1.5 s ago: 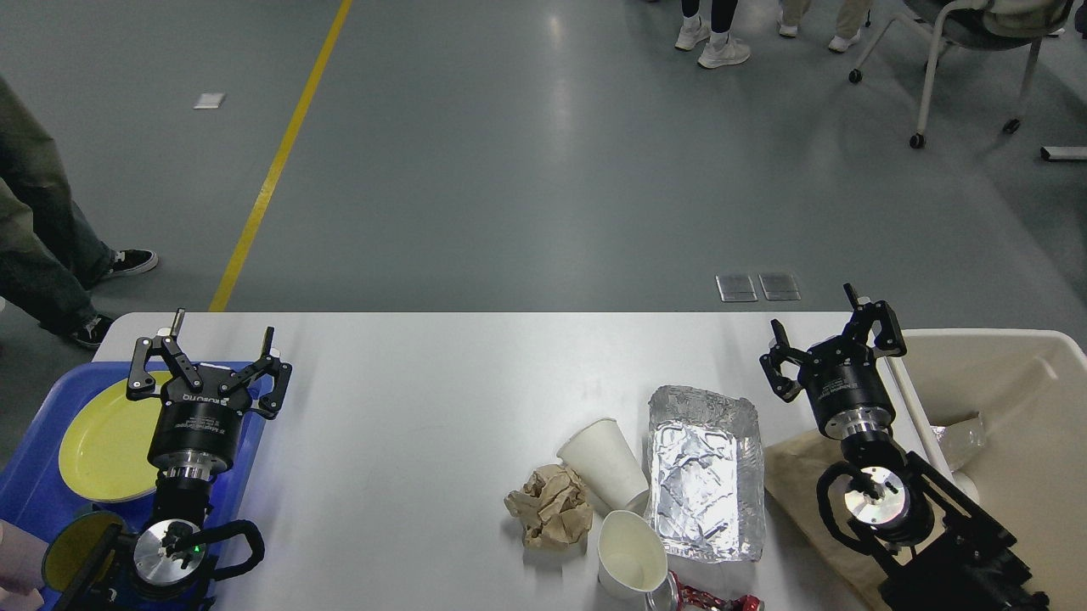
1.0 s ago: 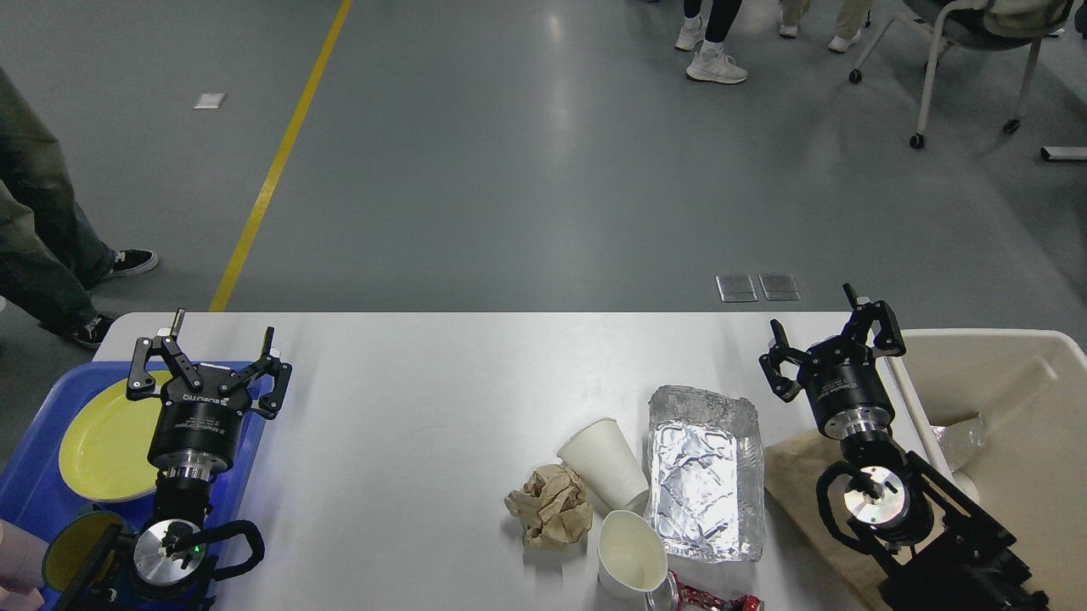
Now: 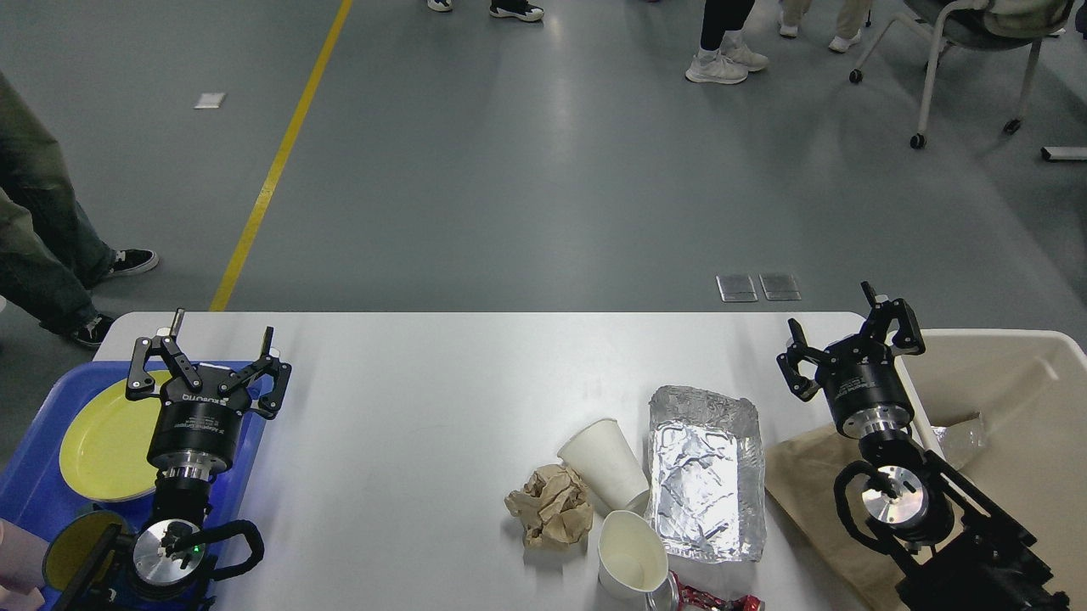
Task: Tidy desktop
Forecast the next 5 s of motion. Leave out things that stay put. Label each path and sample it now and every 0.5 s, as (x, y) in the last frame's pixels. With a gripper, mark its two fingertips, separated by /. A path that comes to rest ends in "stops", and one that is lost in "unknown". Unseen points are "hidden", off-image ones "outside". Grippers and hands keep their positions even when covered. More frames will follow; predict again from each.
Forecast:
robot's right gripper: (858, 281)/(792, 316) (858, 270)/(792, 305) (834, 251)/(775, 295) (773, 225)/(783, 283) (767, 319)/(840, 340) (825, 372)/(925, 374) (893, 390)/(987, 386) (906, 448)/(979, 434) (897, 500)/(960, 485) (858, 517)/(916, 504) (880, 517)/(880, 517)

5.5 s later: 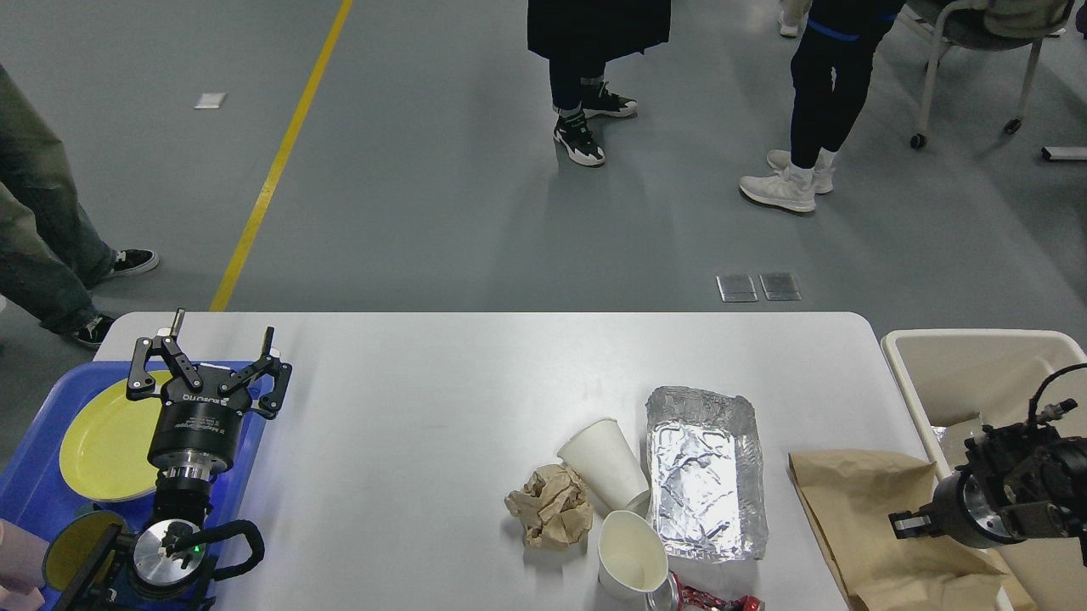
brown paper bag: (897, 533) (899, 524) (959, 432) (1042, 408) (1046, 446) (1040, 478) (1034, 508) (1019, 527) (1028, 542) stops
robot's right gripper: (913, 529)/(913, 529) (926, 509)/(926, 509) (996, 406)/(996, 406) outside outside outside (1061, 539)/(1061, 539) (1023, 511)/outside (1022, 471)/outside (956, 357)/(1042, 385) (871, 322)/(976, 343)

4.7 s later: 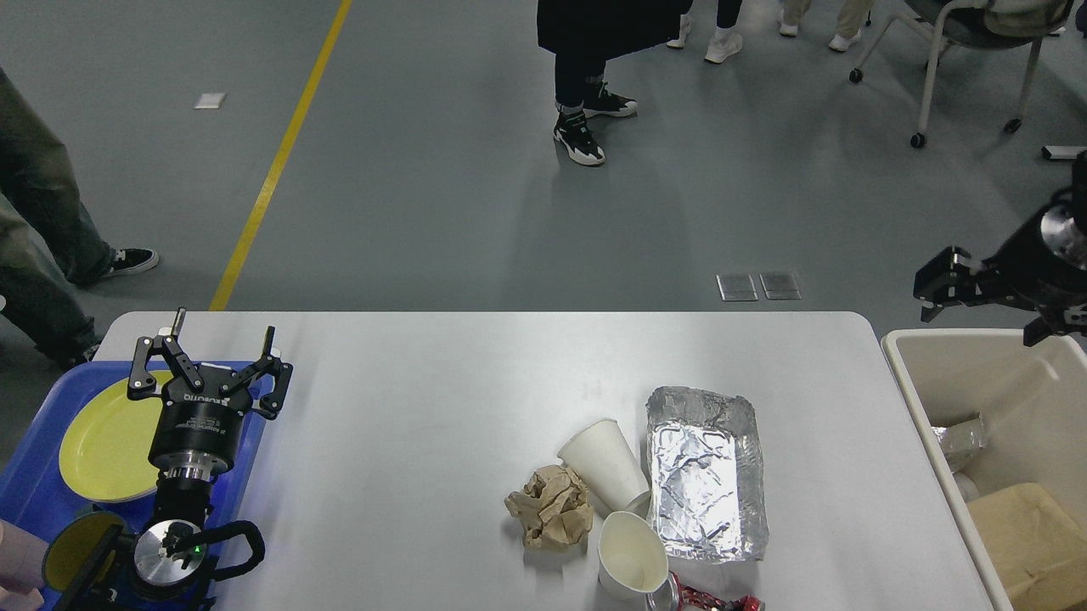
aluminum foil tray: (705, 474) (705, 474) (705, 474) (705, 474) (705, 474) (705, 474) (709, 475) (717, 478) (736, 456) (768, 395) (817, 358)
robot's right gripper: (930, 317)/(1025, 337) (834, 358)/(944, 376) (789, 349)/(893, 359) (735, 430)/(816, 435) (703, 469)/(771, 475) (711, 481)/(774, 485) (736, 482)/(760, 483) (751, 491)/(751, 491) (779, 479)/(779, 479) (808, 410)/(808, 410) (843, 390)/(843, 390)

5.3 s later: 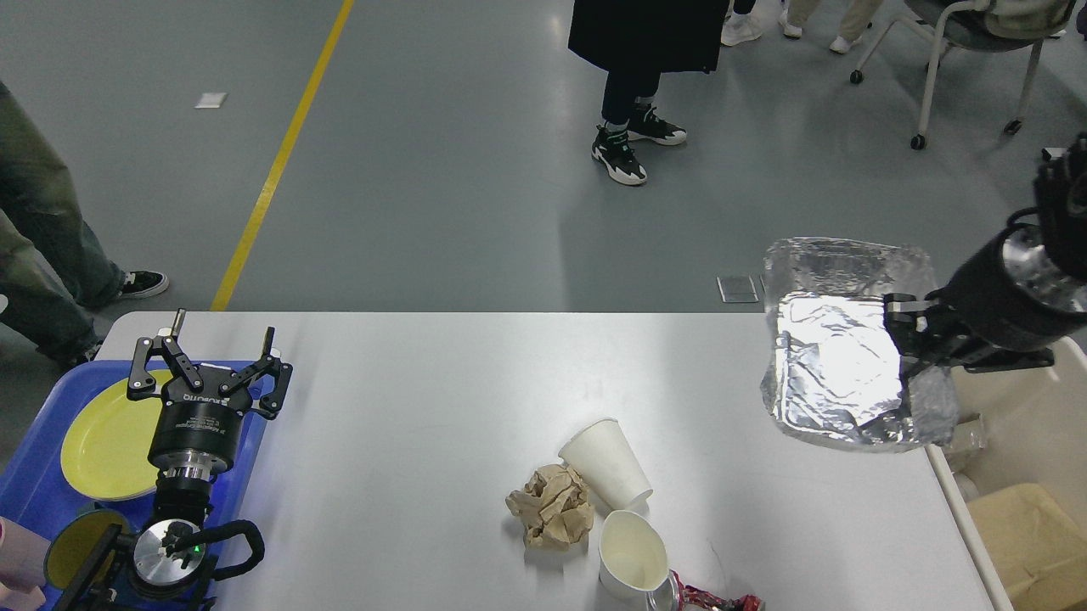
aluminum foil tray: (856, 345) (1036, 358) (1067, 449) (1037, 479) (1049, 488) (1028, 500) (1007, 511) hidden hidden hidden hidden
robot's right gripper: (933, 368)/(933, 368) outside outside (1082, 520)/(1082, 520) outside outside (1069, 506)/outside (1052, 467)/outside (951, 343)/(1043, 365) (827, 328)/(936, 336) (771, 385)/(879, 379)

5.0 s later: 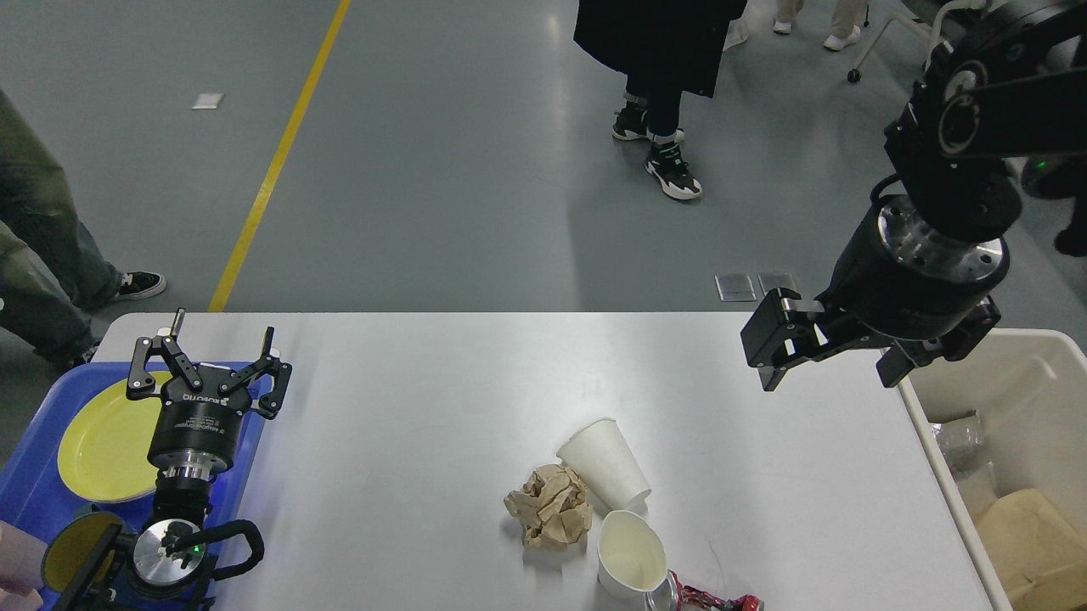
crumpled brown paper ball: (550, 506) (550, 506) (550, 506) (550, 506) (550, 506) (551, 509) (551, 507) (546, 505) (539, 499) (613, 430) (734, 392)
robot's right gripper: (771, 384)/(880, 379) (676, 411)/(771, 398) (560, 447)/(639, 443) (530, 489)/(603, 501) (540, 486)/(608, 505) (532, 490)/(596, 517) (549, 492)/(601, 520) (561, 508)/(561, 508) (553, 498)/(553, 498) (618, 428)/(618, 428) (760, 381)/(760, 381)

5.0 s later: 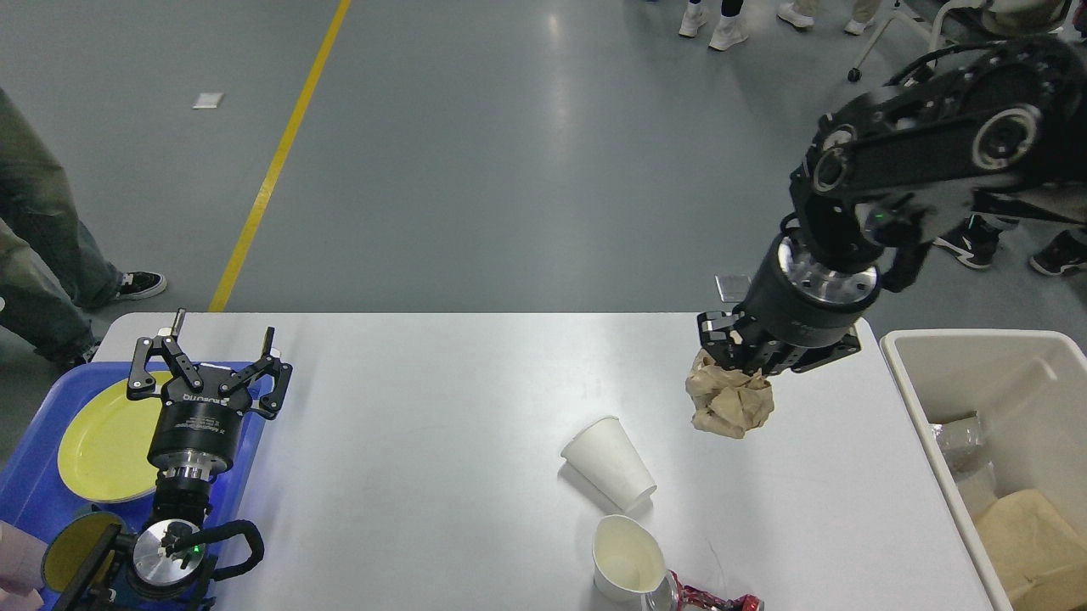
crumpled brown paper ball: (729, 394) (823, 370) (997, 373) (1025, 459) (1023, 506) (1021, 520) (1014, 533) (1009, 543) stops
robot's right gripper: (755, 382)/(755, 382) (818, 363)/(818, 363) (1023, 379)/(1023, 379) (1055, 464)/(1055, 464) (1054, 506)/(1054, 506) (1021, 499)/(1085, 543) (1025, 488)/outside (973, 426)/(1048, 464) (821, 341)/(905, 352) (791, 399)/(894, 393) (766, 418)/(862, 413)

